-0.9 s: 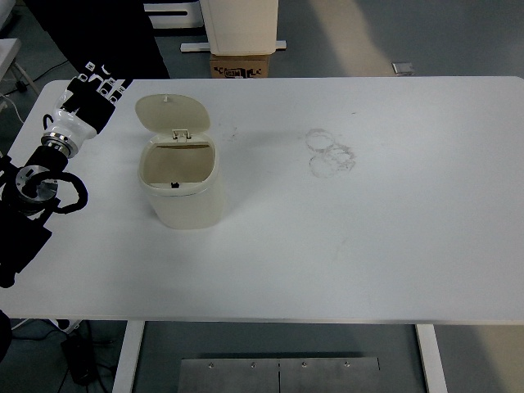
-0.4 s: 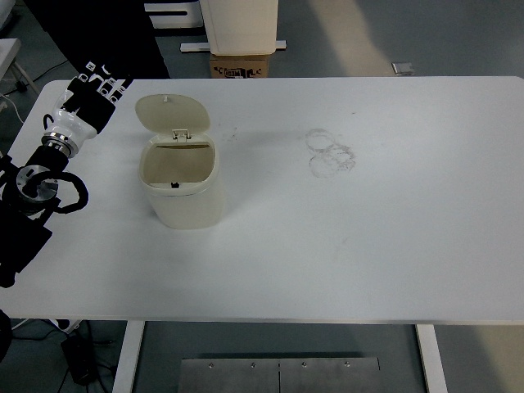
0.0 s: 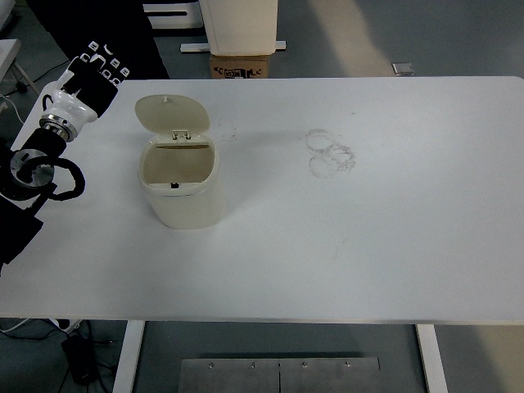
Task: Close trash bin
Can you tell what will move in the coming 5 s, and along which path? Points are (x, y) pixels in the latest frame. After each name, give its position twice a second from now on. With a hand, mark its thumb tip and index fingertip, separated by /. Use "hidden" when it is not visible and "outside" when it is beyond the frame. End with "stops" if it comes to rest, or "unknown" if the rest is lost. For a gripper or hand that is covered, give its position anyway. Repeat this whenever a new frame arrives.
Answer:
cream trash bin lid: (173, 115) (173, 115) (173, 115) (173, 115) (173, 118) (172, 122) (172, 132) (174, 143) (176, 155) (177, 159) (178, 160)
black and white robot hand: (105, 36)/(117, 40) (90, 13)/(109, 1) (165, 34)/(185, 12) (179, 100)/(194, 48) (164, 136)/(198, 74) (150, 152)/(188, 93) (151, 169)/(193, 110) (152, 187)/(197, 128) (153, 206)/(200, 149) (154, 219)/(200, 163) (156, 176)/(198, 115)
bystander's human hand: outside outside outside outside outside outside outside outside (102, 19)/(109, 25) outside (62, 11)/(70, 17)

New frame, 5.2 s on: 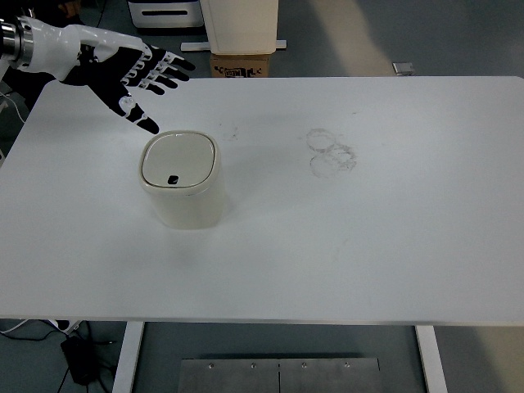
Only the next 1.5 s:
black and white robot hand: (158, 133)/(196, 68) outside (119, 5)/(133, 7) (112, 23)/(123, 32)
bystander's human hand: (62, 11)/(70, 17) (18, 26)/(23, 34) outside outside

